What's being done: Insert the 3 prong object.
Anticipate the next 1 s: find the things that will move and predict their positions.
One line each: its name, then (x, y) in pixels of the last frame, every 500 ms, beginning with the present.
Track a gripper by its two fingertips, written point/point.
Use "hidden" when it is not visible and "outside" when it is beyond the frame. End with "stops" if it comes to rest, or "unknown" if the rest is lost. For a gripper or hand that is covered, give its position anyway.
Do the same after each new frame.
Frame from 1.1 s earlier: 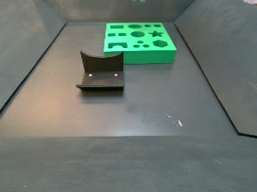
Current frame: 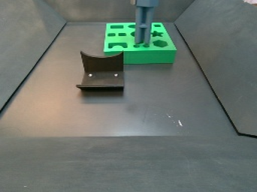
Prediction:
blue three-prong peg: (145, 17) (145, 20) (142, 23)
robot gripper: (133, 4)/(157, 4) (134, 9)/(158, 9) (130, 18)/(153, 18)

